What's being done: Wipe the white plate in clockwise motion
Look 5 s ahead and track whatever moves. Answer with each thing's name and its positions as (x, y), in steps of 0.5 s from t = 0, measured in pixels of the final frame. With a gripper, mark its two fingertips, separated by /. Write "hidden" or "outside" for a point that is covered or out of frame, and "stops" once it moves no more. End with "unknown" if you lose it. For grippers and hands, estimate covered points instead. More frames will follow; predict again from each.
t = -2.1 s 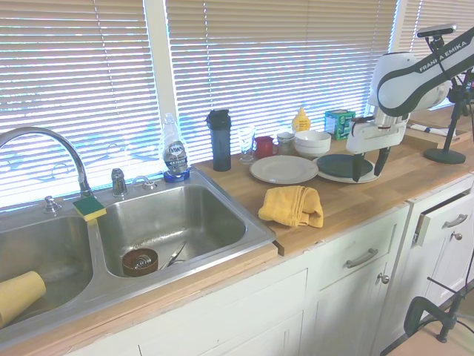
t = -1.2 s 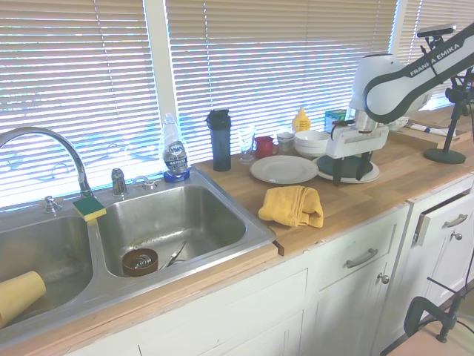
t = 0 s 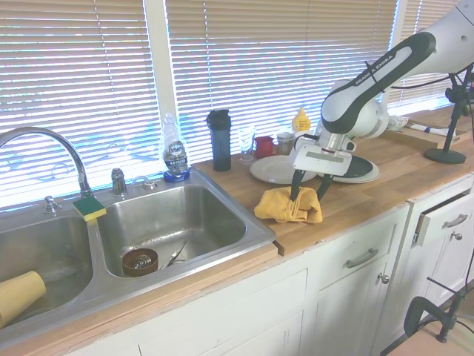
yellow towel: (289, 205) (289, 207) (288, 207) (289, 206) (289, 205) (279, 202) (278, 174) (276, 146) (279, 154) (281, 162) (285, 163)
gripper: (317, 199)/(296, 198) (315, 209)/(295, 208) (314, 208)/(294, 208) (311, 207)/(296, 207) (305, 207)/(301, 208) (297, 200)/(293, 201) (282, 160)/(281, 160) (288, 145)/(287, 145) (302, 151)/(301, 151) (297, 163)/(296, 163) (291, 163)/(290, 163)

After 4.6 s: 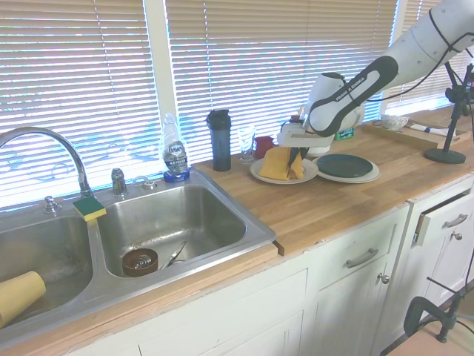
yellow towel: (281, 164) (286, 163) (291, 162) (295, 162) (291, 169) (279, 169) (279, 164) (281, 159) (291, 160) (300, 162) (293, 167)
gripper: (295, 164)/(294, 164) (292, 161)/(291, 161) (301, 160)/(300, 160) (309, 164)/(308, 164) (306, 169)/(305, 169) (295, 171)/(294, 171) (286, 164)/(285, 164) (295, 159)/(294, 159) (304, 157)/(303, 157) (314, 160)/(313, 160) (312, 169)/(311, 169)

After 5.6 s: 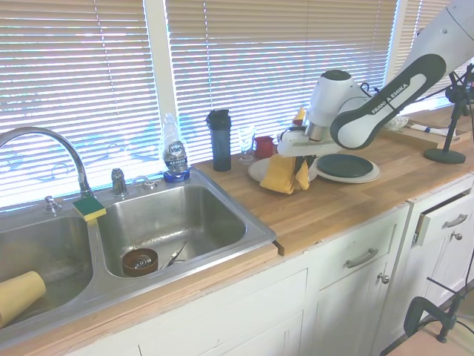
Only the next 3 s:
yellow towel: (284, 174) (298, 177) (311, 179) (320, 189) (324, 196) stops
gripper: (300, 172)/(299, 172) (302, 164)/(301, 164) (325, 171)/(324, 171) (337, 188)/(336, 188) (344, 197)/(343, 197) (344, 197)/(343, 197) (348, 197)/(340, 198)

